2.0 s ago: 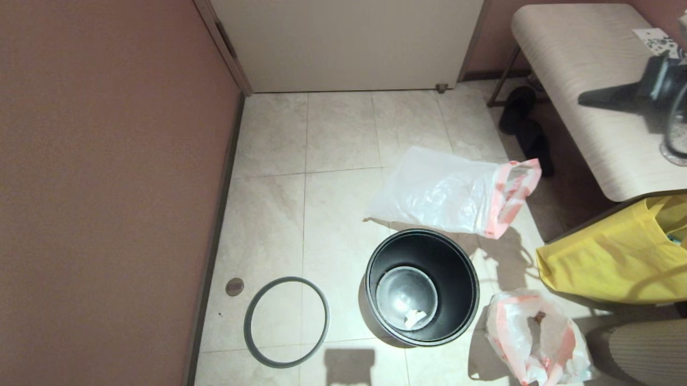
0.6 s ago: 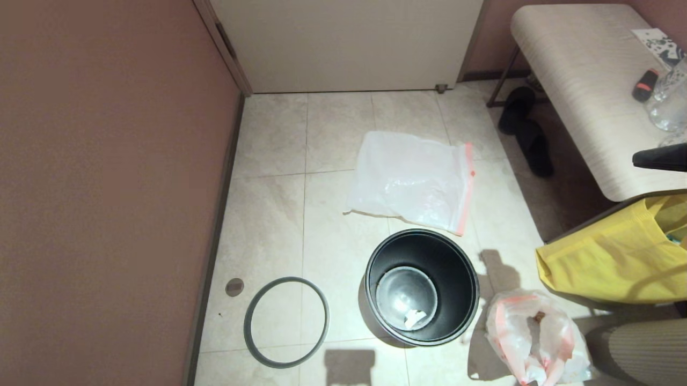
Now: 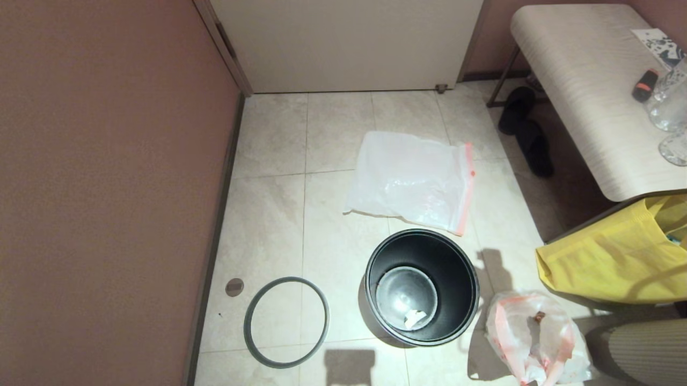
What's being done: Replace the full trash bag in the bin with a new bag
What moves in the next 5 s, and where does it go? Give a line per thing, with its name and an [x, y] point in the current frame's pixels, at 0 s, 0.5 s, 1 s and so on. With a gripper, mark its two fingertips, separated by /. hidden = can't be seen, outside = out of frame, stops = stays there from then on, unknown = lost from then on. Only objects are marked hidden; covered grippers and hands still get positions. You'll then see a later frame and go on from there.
flat white trash bag with red drawstring: [412, 181] [412, 181] [412, 181] [412, 183] [413, 202] stops
robot's right gripper: outside outside outside outside outside outside [647, 136]/[648, 137] [517, 154]/[518, 154] [480, 190]/[480, 190] [466, 215]/[477, 213] [464, 225]/[483, 219]

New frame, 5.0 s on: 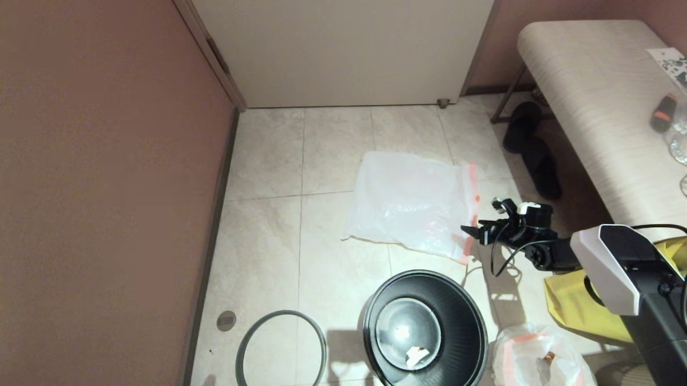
robot's right gripper: [464, 225]/[483, 219] [464, 237]/[484, 231] [455, 238]/[475, 232] [448, 247]/[468, 237] [453, 253]/[474, 241] [455, 259]/[476, 247] [453, 264]/[474, 253] [446, 270]/[466, 260] [441, 271]/[460, 260] [437, 272]/[456, 260] [432, 273]/[450, 260]

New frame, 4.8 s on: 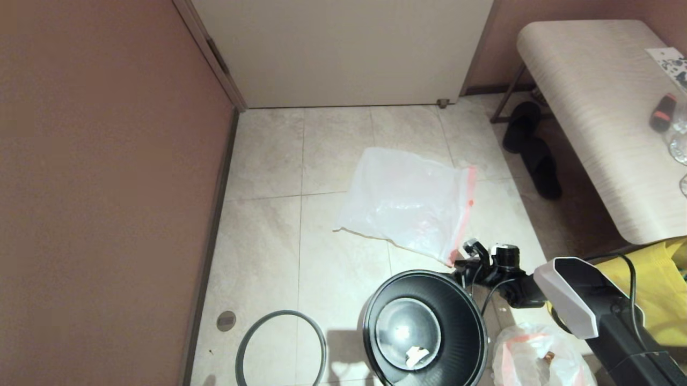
robot's right gripper: [434, 272]/[452, 260] [430, 273]/[448, 261] [431, 272]/[444, 263] [435, 270]/[436, 270] [435, 263]/[435, 263] [446, 251]/[447, 251] [469, 237]/[469, 237] [508, 161]/[508, 161] [668, 90]/[669, 91] outside outside

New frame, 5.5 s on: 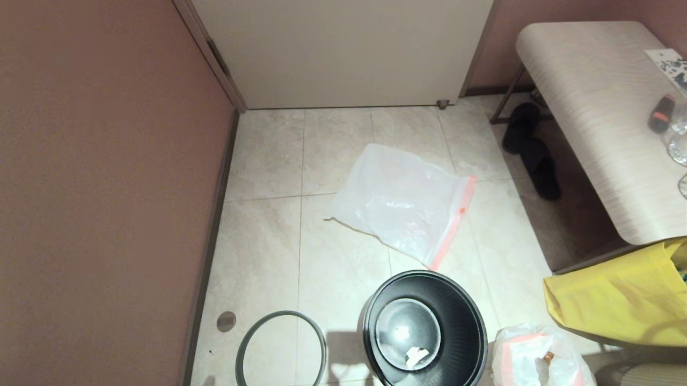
flat white trash bag with red drawstring: [404, 203] [404, 203] [403, 208] [402, 214] [402, 213] [404, 196] [406, 176] [410, 153] [414, 128] [417, 110] [420, 101]

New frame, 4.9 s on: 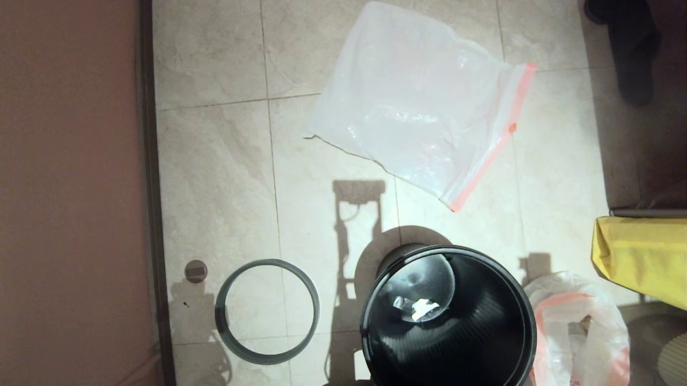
flat white trash bag with red drawstring: [420, 101] [420, 101] [420, 100] [418, 100] [413, 98] [408, 97] [405, 96] [405, 96] [405, 96] [402, 96] [396, 94]
robot's right gripper: outside outside [544, 145]/[544, 146] [497, 133]/[509, 142] [500, 120]/[515, 138] [469, 128]/[485, 148] [460, 126]/[476, 145] [473, 117]/[490, 136] [457, 112]/[474, 130] [430, 117]/[448, 131] [429, 126]/[437, 132]

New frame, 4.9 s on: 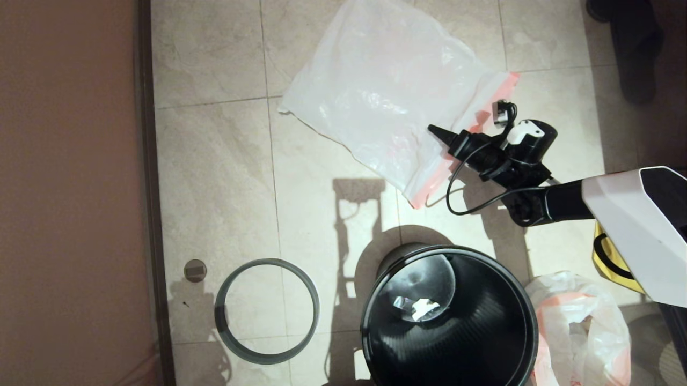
flat white trash bag with red drawstring: [396, 94] [397, 94] [404, 85] [428, 68] [463, 48] [503, 43] [532, 59] [543, 72] [541, 79] [546, 119] [540, 206]
robot's right gripper: [429, 125]/[438, 132] [435, 127]/[435, 127] [449, 95]/[449, 95] [478, 28]/[478, 29] outside outside outside stops

